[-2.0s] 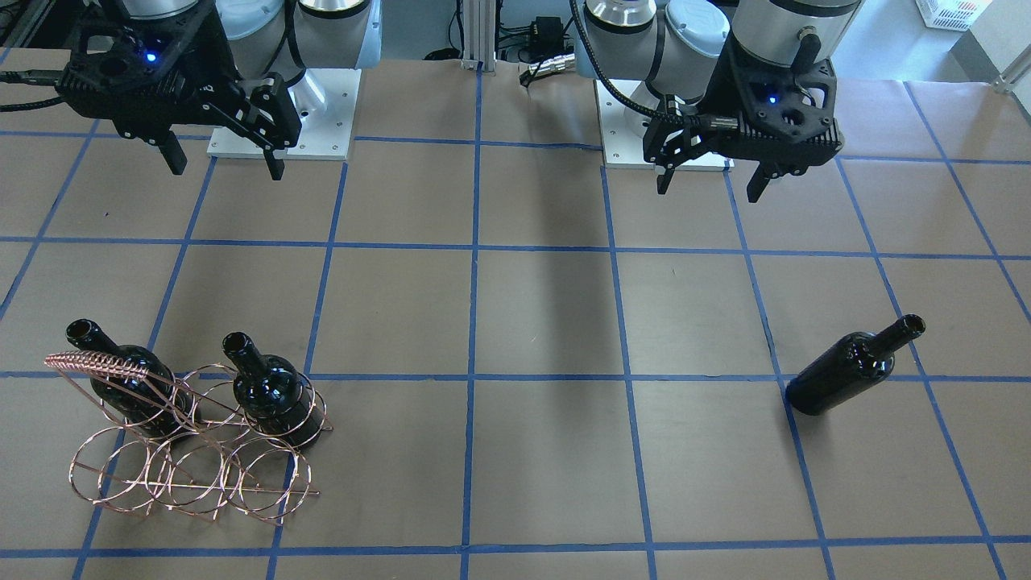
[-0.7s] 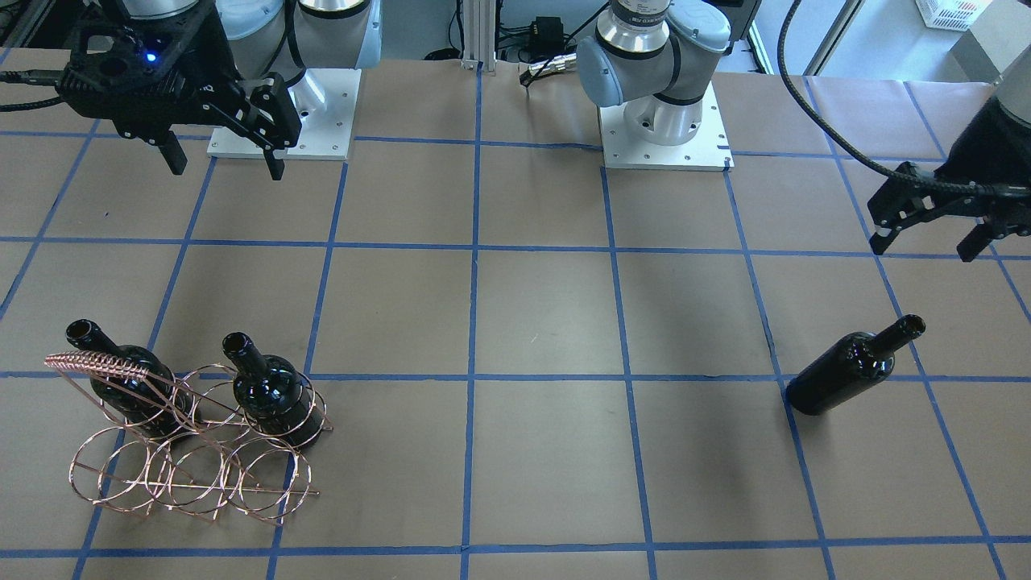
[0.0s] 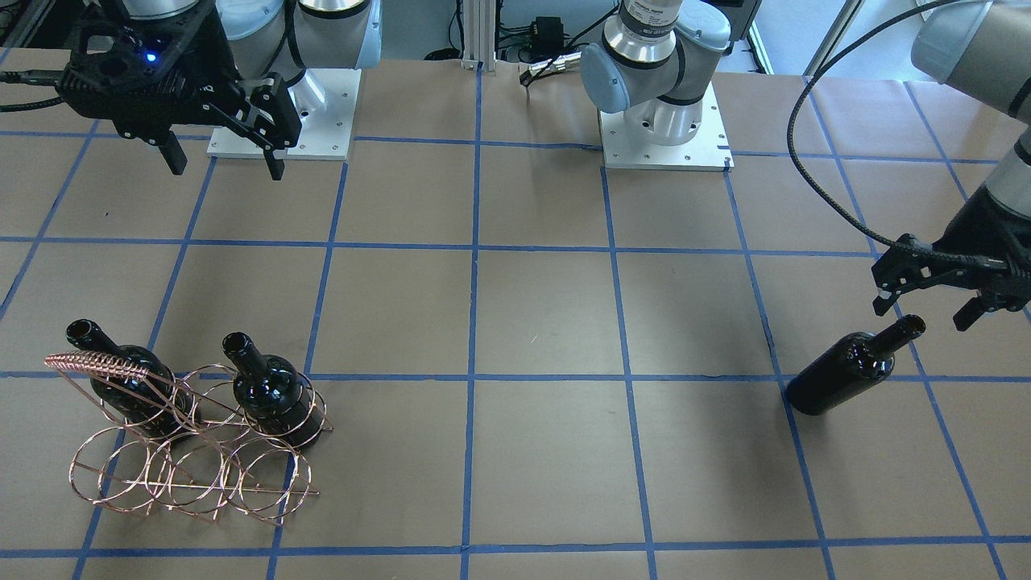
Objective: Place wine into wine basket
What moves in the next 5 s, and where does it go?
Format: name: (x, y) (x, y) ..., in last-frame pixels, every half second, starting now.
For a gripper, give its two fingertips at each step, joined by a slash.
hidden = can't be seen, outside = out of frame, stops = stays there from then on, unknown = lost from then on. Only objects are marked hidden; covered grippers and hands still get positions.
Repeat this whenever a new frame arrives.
dark wine bottle: (849, 369) (849, 369) (849, 369) (849, 369) (849, 369) (850, 368) (853, 363) (791, 335) (680, 290) (568, 244) (520, 231)
robot's left gripper: (955, 327)/(879, 313) (948, 349)/(875, 335) (936, 353)/(868, 339) (920, 352)/(869, 342) (911, 349)/(864, 339) (904, 348)/(870, 341) (909, 339)/(885, 335) (882, 323)/(858, 319) (744, 269)/(719, 264) (592, 211)/(568, 206) (529, 192)/(506, 187)

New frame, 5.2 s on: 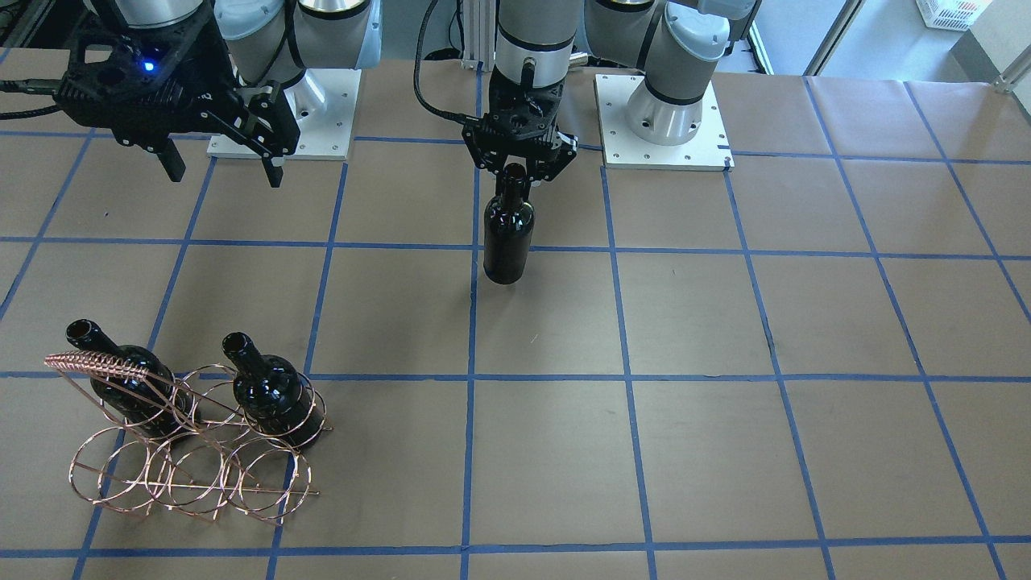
robot's left gripper: (522, 197)/(499, 193) (505, 202)/(482, 199) (502, 202)/(479, 198) (504, 202)/(482, 198) (505, 203)/(483, 200) (520, 201)/(470, 197) (560, 209)/(497, 206) (704, 192)/(629, 187) (765, 183)/(683, 177) (796, 186)/(714, 175) (801, 179)/(718, 169)
robot's right gripper: (273, 177)/(182, 171) (274, 178)/(182, 172) (275, 176)/(183, 171) (276, 172)/(184, 167) (279, 172)/(188, 167) (286, 171)/(195, 168) (291, 169)/(201, 166) (396, 162)/(316, 151) (506, 173)/(438, 155) (517, 187)/(456, 174) (525, 188)/(463, 178)

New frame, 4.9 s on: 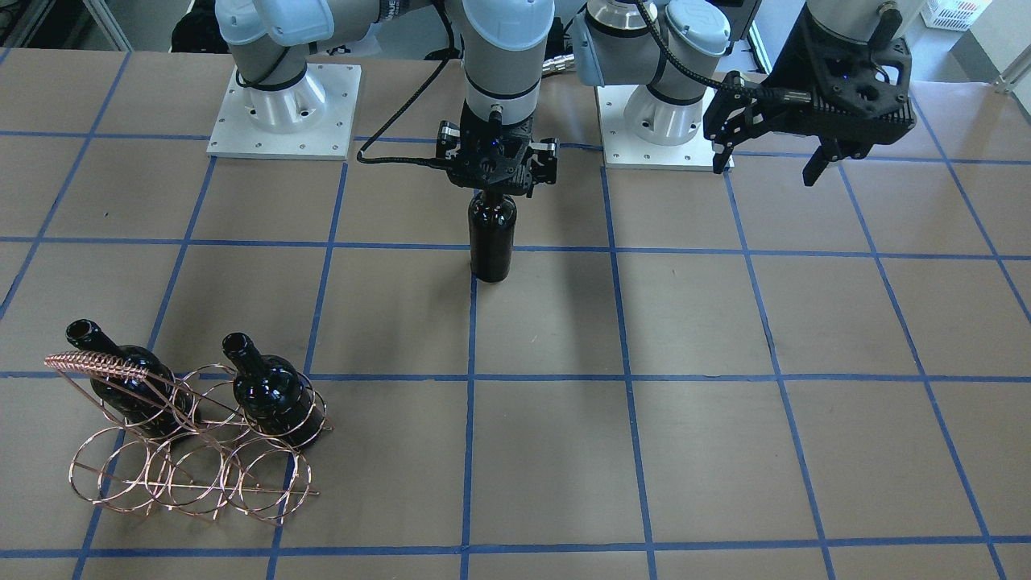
dark wine bottle: (491, 227) (491, 228) (490, 229) (466, 231) (351, 234) (236, 237) (189, 274) (174, 327) (163, 370) (173, 368) (188, 383)
robot's right gripper: (524, 188)/(463, 178) (520, 186)/(463, 176) (504, 187)/(479, 183) (495, 182)/(472, 179) (401, 156)/(374, 154) (216, 150)/(183, 149) (109, 254)/(73, 251) (106, 312)/(72, 309) (118, 314)/(84, 311) (128, 313)/(95, 310) (145, 333)/(113, 331)

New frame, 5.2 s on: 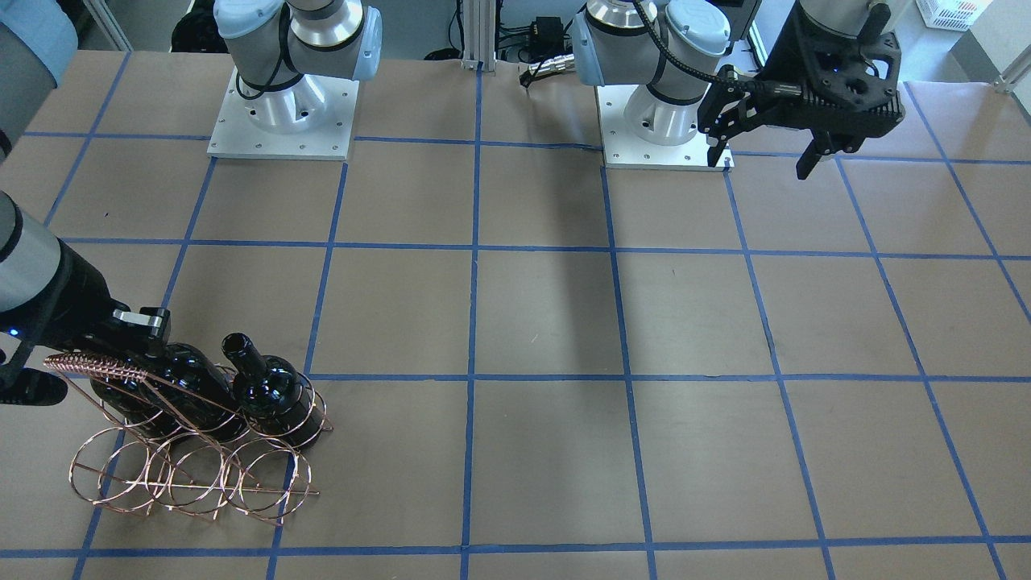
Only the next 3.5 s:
robot's right gripper: (153, 349)/(122, 347) (167, 371)/(137, 370) (168, 362)/(100, 362) (162, 234)/(62, 231) (219, 160)/(128, 155) (259, 169)/(167, 165) (270, 170)/(179, 166) (288, 157)/(202, 156)

